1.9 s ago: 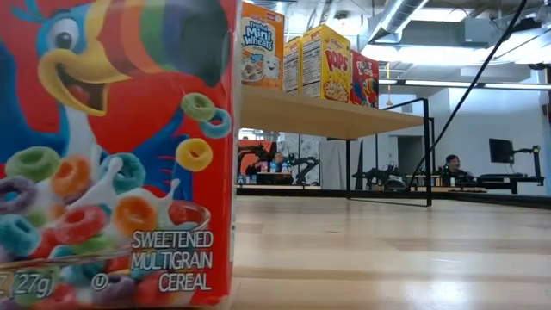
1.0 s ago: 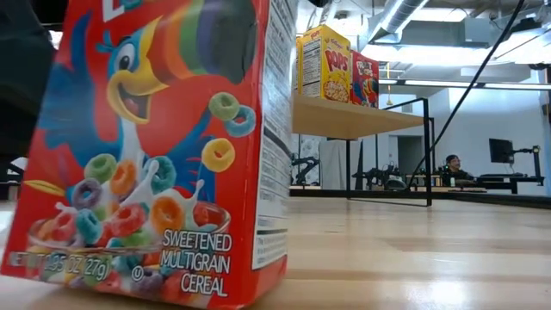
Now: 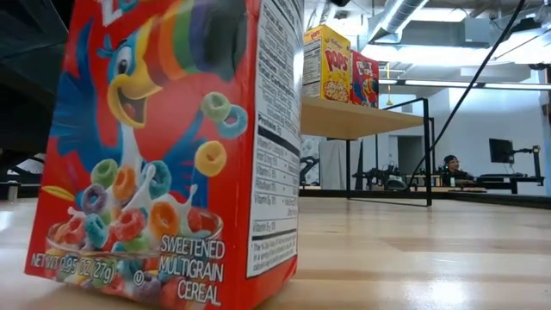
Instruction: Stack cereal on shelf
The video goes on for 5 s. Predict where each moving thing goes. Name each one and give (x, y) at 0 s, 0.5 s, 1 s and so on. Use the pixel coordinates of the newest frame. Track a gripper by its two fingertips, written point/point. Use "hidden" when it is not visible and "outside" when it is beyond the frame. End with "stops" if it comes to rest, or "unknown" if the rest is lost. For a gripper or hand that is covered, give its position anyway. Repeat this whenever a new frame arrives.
red Froot Loops cereal box: (176, 115) (176, 115) (176, 115) (176, 115) (176, 115) (184, 115) (160, 108) (164, 105) (245, 68) (326, 30) (394, 3)
robot's left gripper: (119, 132)/(119, 106) (121, 131)/(121, 105) (121, 131)/(121, 105) (121, 131)/(121, 105) (126, 128)/(126, 103) (132, 116)/(133, 90) (139, 110)/(141, 83) (141, 110)/(143, 84) (141, 110)/(143, 83) outside outside
robot's right gripper: outside/(226, 18) outside/(225, 16) outside/(219, 10) outside/(223, 5) outside/(224, 3) outside/(226, 27) outside/(227, 65) outside/(227, 41) outside/(231, 16) outside outside

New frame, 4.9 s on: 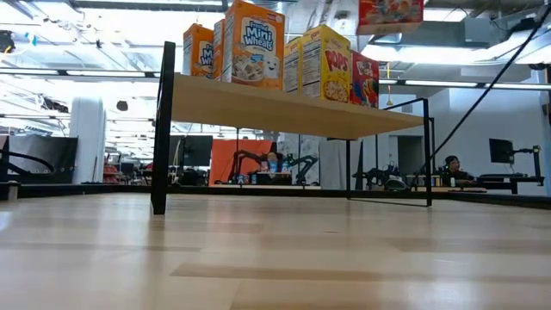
red Froot Loops cereal box: (391, 0) (407, 16) (406, 33) (388, 54) (380, 75) (378, 77) (376, 77) (375, 78) stops
robot's right gripper: outside outside outside/(405, 1) (395, 28)/(384, 31) (384, 54)/(373, 56) (384, 58)/(369, 60) (383, 53)/(368, 54) (390, 26)/(376, 29) (405, 59)/(404, 59) (384, 72)/(383, 72) (390, 57)/(388, 58)

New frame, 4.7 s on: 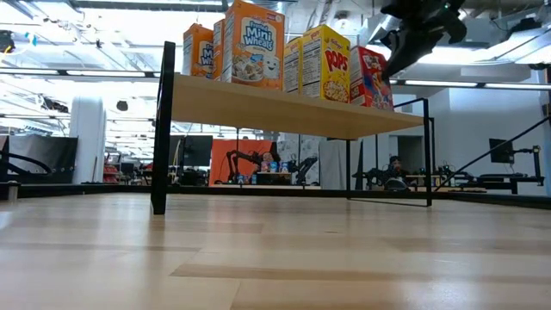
robot's left gripper: outside outside outside outside outside outside (79, 35)/(67, 20) (84, 38)/(73, 24) stops
robot's right gripper: (384, 75)/(384, 75) (394, 13)/(393, 14) outside outside outside/(450, 2) (453, 14)/(449, 19) (476, 21)/(470, 25) (475, 49)/(470, 53) (475, 57)/(470, 60) stops

